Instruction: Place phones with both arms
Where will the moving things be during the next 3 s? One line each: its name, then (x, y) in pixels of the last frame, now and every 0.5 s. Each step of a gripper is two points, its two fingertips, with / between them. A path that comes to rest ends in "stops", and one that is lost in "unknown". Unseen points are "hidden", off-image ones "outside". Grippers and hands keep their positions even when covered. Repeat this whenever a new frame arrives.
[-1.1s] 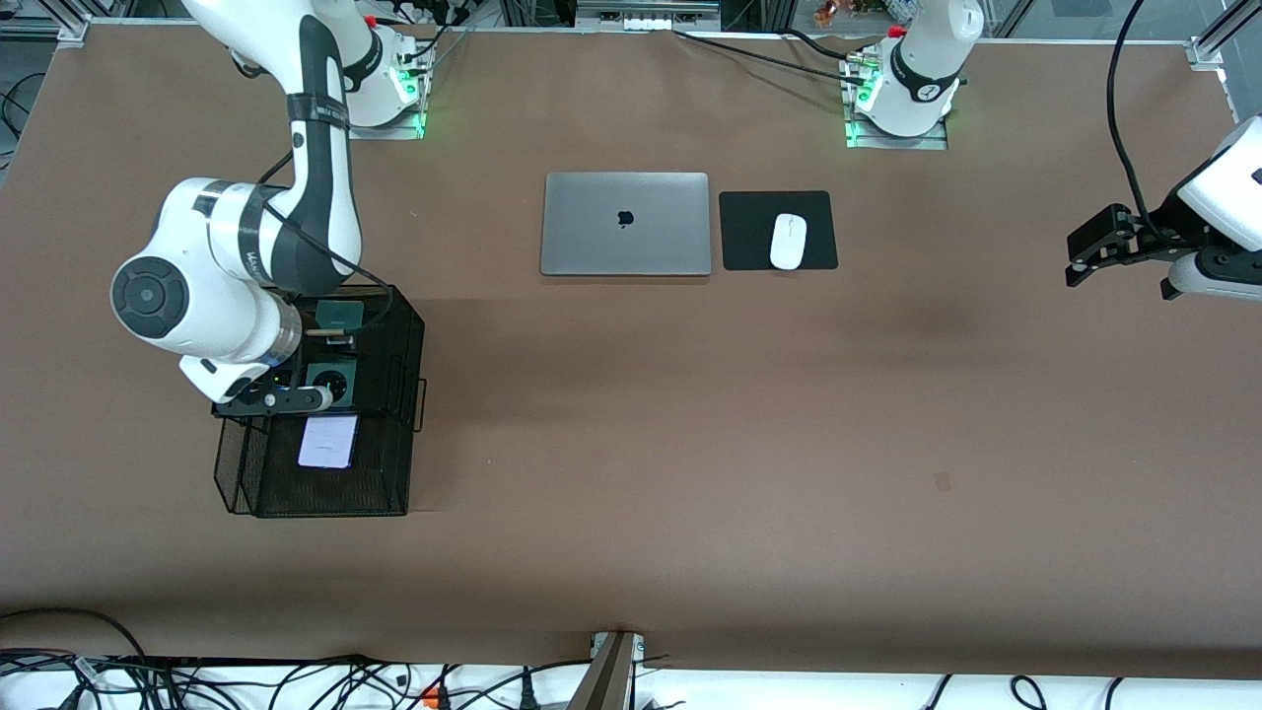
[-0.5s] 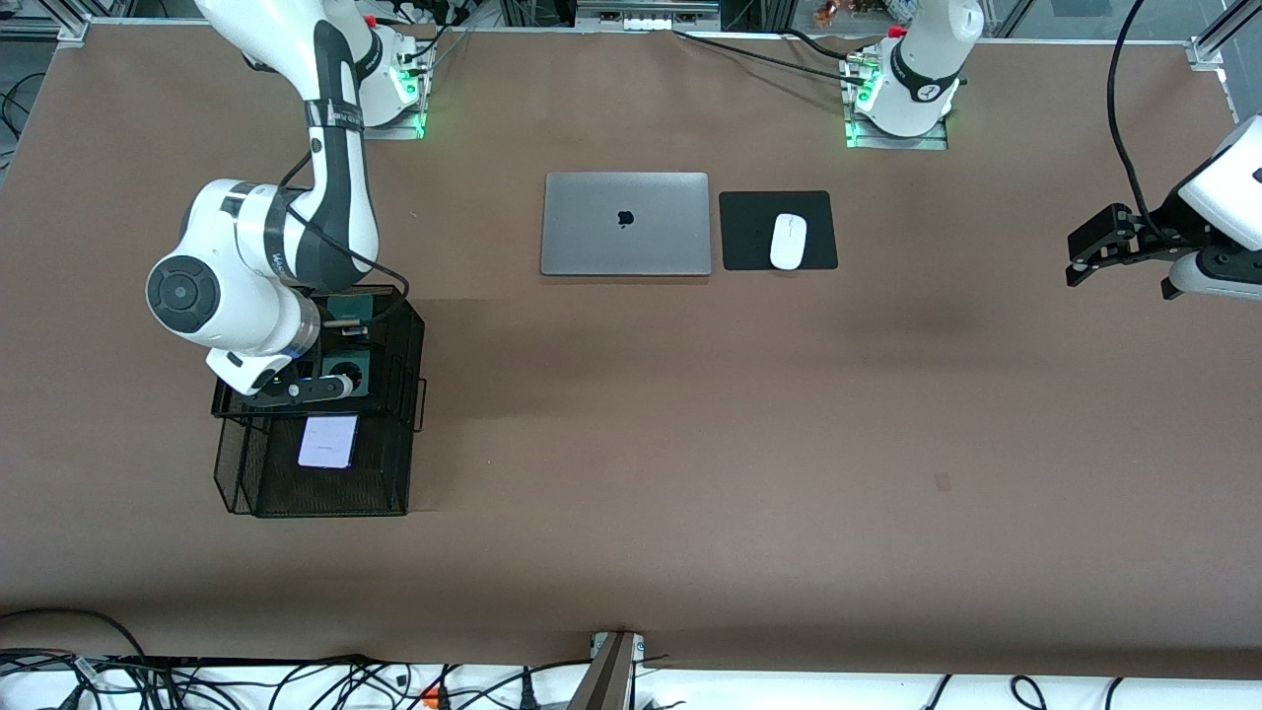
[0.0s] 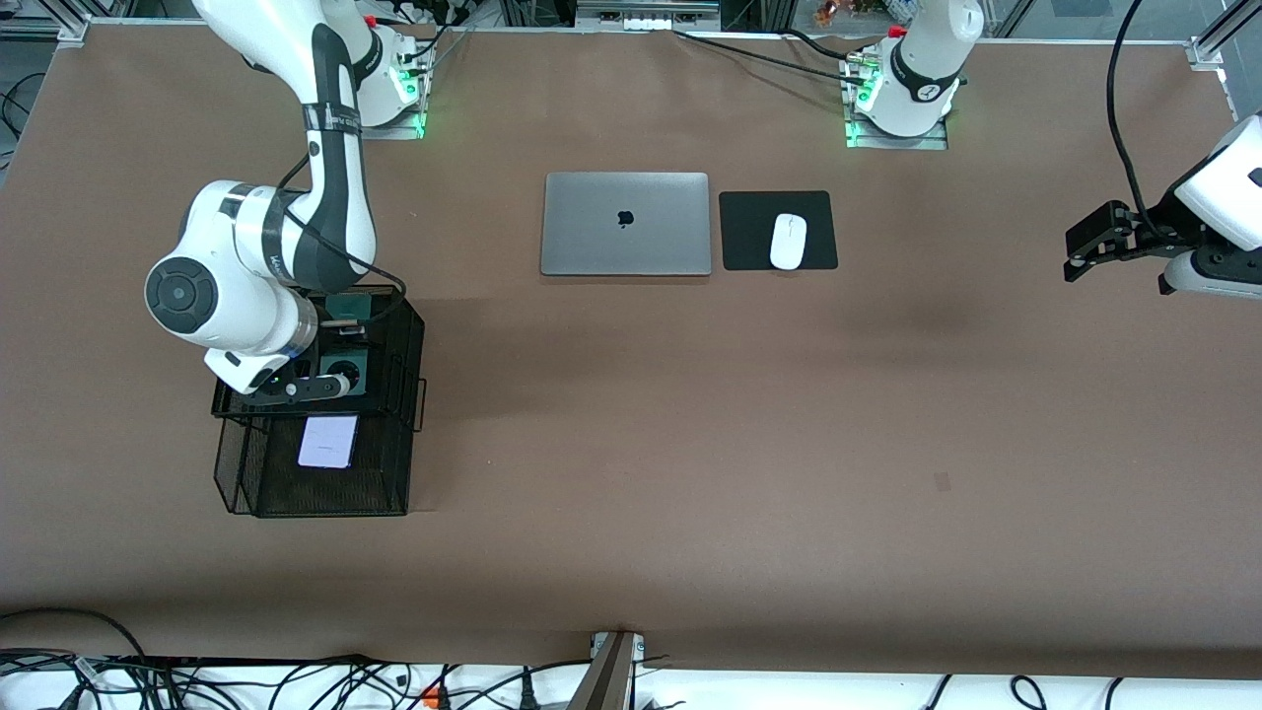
robot's right gripper: (323, 348)/(371, 344) (305, 352)/(363, 348) (224, 346)/(291, 345) (159, 341)/(229, 342) (161, 358)/(224, 363) (116, 365)/(186, 368) (109, 353)/(185, 354)

